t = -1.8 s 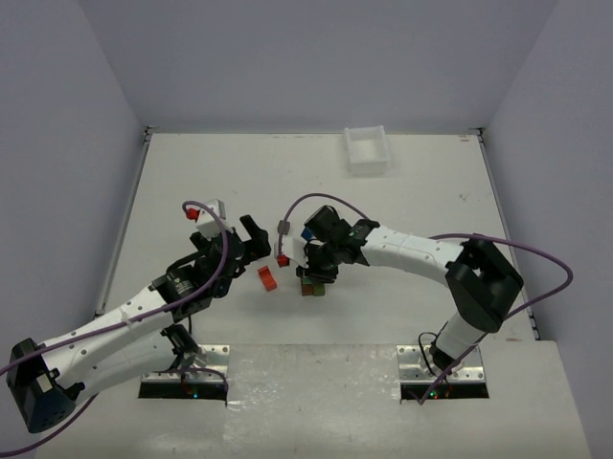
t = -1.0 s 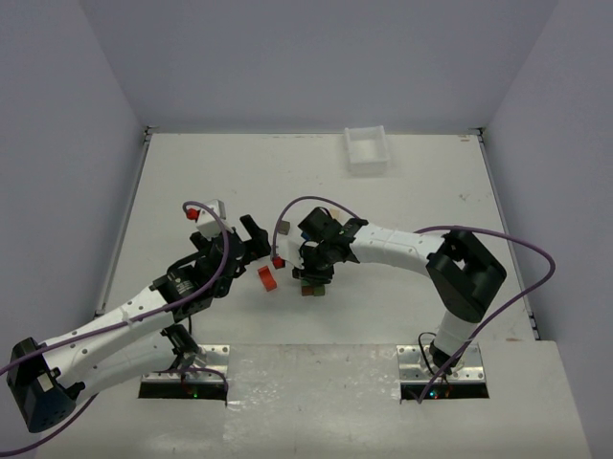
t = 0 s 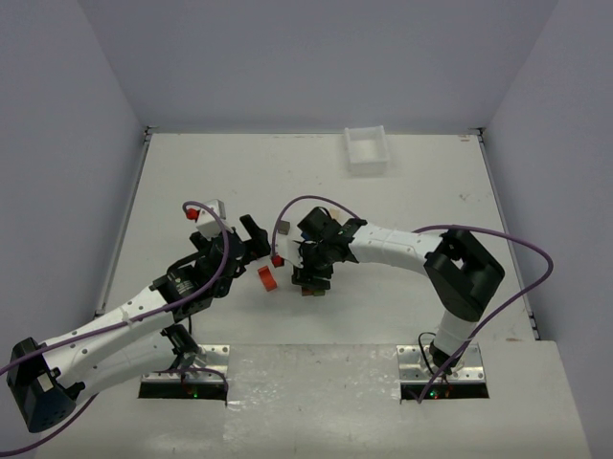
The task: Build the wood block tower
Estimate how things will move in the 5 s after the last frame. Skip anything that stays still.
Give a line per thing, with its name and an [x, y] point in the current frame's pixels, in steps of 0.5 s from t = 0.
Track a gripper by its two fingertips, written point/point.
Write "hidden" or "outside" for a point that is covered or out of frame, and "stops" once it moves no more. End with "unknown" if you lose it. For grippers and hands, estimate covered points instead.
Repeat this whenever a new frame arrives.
robot's left gripper: [231, 240]/[264, 232] [231, 240]/[264, 232] [231, 241]/[264, 233] [231, 240]/[264, 232] [231, 240]/[264, 232] [231, 240]/[264, 232] [231, 240]/[264, 232] [232, 240]/[264, 232] [234, 241]/[267, 234] [237, 261]/[269, 253] [242, 273]/[274, 266]
robot's right gripper: [310, 289]/[311, 269] [307, 286]/[307, 254] [323, 297]/[324, 265] [323, 294]/[327, 263] [320, 293]/[325, 262] [320, 293]/[325, 262] [320, 293]/[325, 261] [320, 292]/[325, 261] [317, 291]/[323, 259] [321, 275]/[341, 249] [332, 279]/[355, 257]

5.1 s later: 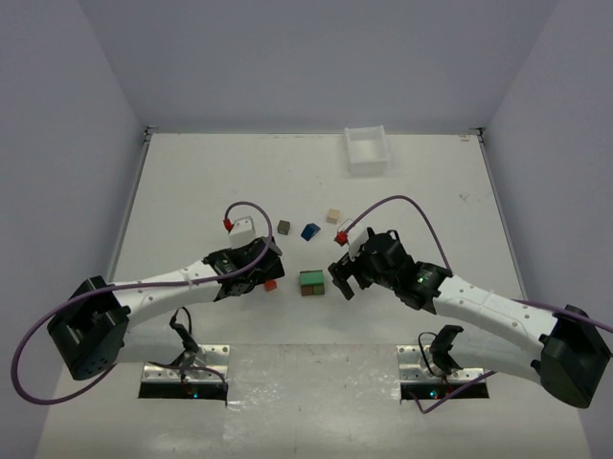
red block: [267, 278] [267, 279] [268, 278] [276, 265] [289, 265] [292, 268] [293, 269] [295, 269] [293, 269] [292, 271] [289, 272]
robot's left gripper: [244, 274]/[276, 267] [249, 275]/[273, 268] [256, 273]/[264, 271] [260, 254]/[267, 252] [293, 242]/[298, 247] [295, 249]/[298, 257] [296, 249]/[300, 257] [298, 249]/[302, 257] [296, 248]/[299, 257] [296, 250]/[299, 259] [290, 252]/[293, 260]
robot's right gripper: [333, 280]/[357, 258] [334, 279]/[358, 257] [334, 279]/[359, 258] [334, 277]/[359, 257] [322, 271]/[344, 255] [312, 289]/[324, 270] [312, 291]/[325, 271] [307, 294]/[310, 268] [299, 290]/[300, 266] [296, 280]/[295, 262] [295, 277]/[293, 266]

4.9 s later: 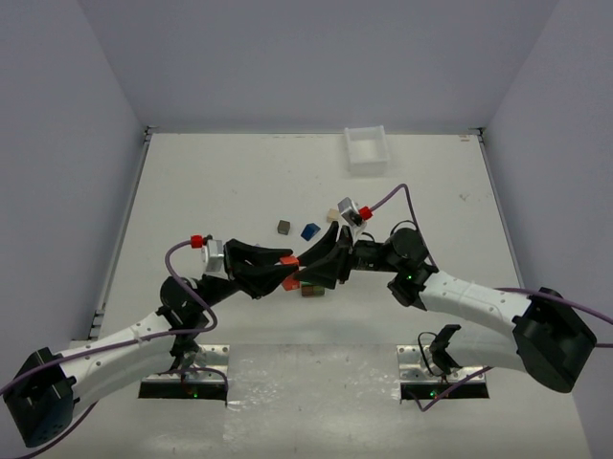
red block: [289, 273] [288, 272] [292, 261] [308, 208] hidden [316, 258] [311, 267] [311, 269] stops
robot's left gripper: [292, 252]/[294, 261] [289, 251]/[292, 259] [284, 238]/[295, 272] [245, 223]/[266, 239] [234, 230]/[261, 232] [230, 231]/[259, 230] [207, 242]/[235, 226] [195, 245]/[221, 224] stops
robot's right gripper: [294, 276]/[293, 266] [291, 279]/[289, 268] [292, 275]/[291, 267] [308, 214]/[313, 205] [318, 221]/[321, 213] [322, 259]/[322, 250] [314, 271]/[313, 262] [315, 273]/[314, 264] [315, 278]/[314, 269] stops

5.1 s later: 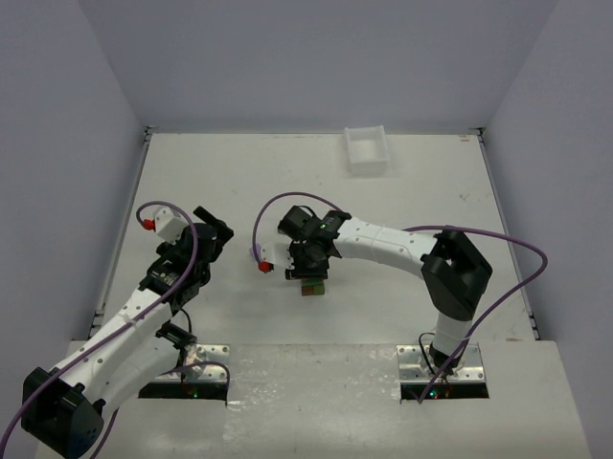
purple cube: [257, 251] [257, 251] [257, 251] [257, 251] [257, 251] [257, 251] [257, 251] [257, 251] [257, 251] hidden [317, 225]
robot's left gripper: [196, 246]/[221, 224] [196, 246]/[221, 224] [197, 245]/[223, 223] [198, 245]/[223, 224] [198, 245]/[224, 224] [204, 246]/[231, 228] [221, 250]/[249, 235] [239, 250]/[262, 240] [253, 250]/[260, 248] [271, 247]/[278, 245] [316, 217]/[321, 224]
robot's right gripper: [313, 279]/[312, 269] [312, 280]/[311, 271] [311, 279]/[310, 270] [311, 281]/[310, 271] [311, 291]/[309, 262] [300, 277]/[300, 242] [305, 237]/[329, 207] [362, 250]/[395, 245] [367, 250]/[400, 247] stops

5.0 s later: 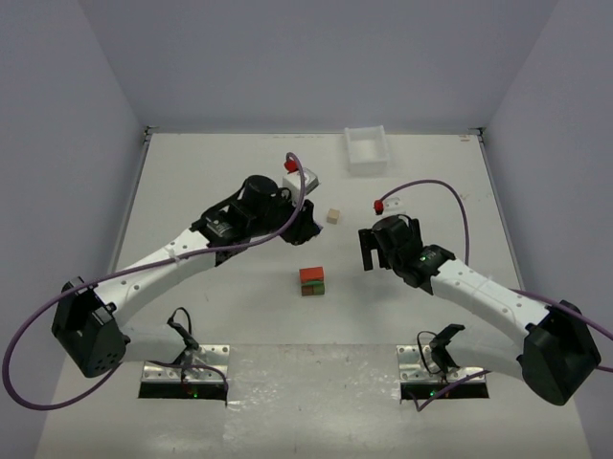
purple cube: [315, 228] [345, 193] [344, 209] hidden hidden hidden hidden hidden hidden hidden [310, 268]
robot's left gripper: [313, 221]/[318, 226] [345, 188]/[345, 199] [331, 229]/[331, 237] [318, 257]/[318, 265] [317, 260]/[318, 268] [317, 264]/[317, 272] [316, 265]/[316, 273] [316, 265]/[316, 273] [316, 266]/[317, 273] [316, 263]/[317, 275] [316, 253]/[317, 285]
robot's right gripper: [369, 253]/[402, 249] [382, 253]/[416, 252] [397, 264]/[430, 263] [404, 262]/[438, 265] [405, 263]/[439, 266] [405, 264]/[439, 267] [406, 266]/[440, 269] stops

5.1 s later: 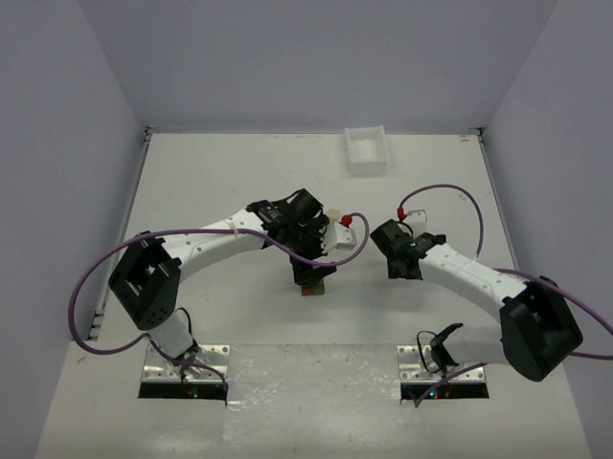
robot's left gripper: [317, 252]/[318, 283] [294, 189]/[314, 215] [270, 178]/[299, 191] [270, 204]/[295, 215] [275, 209]/[294, 217] [276, 216]/[293, 223] [280, 222]/[289, 225] [280, 219]/[286, 222] [295, 208]/[297, 215] [310, 242]/[310, 250] [317, 252]/[317, 260]

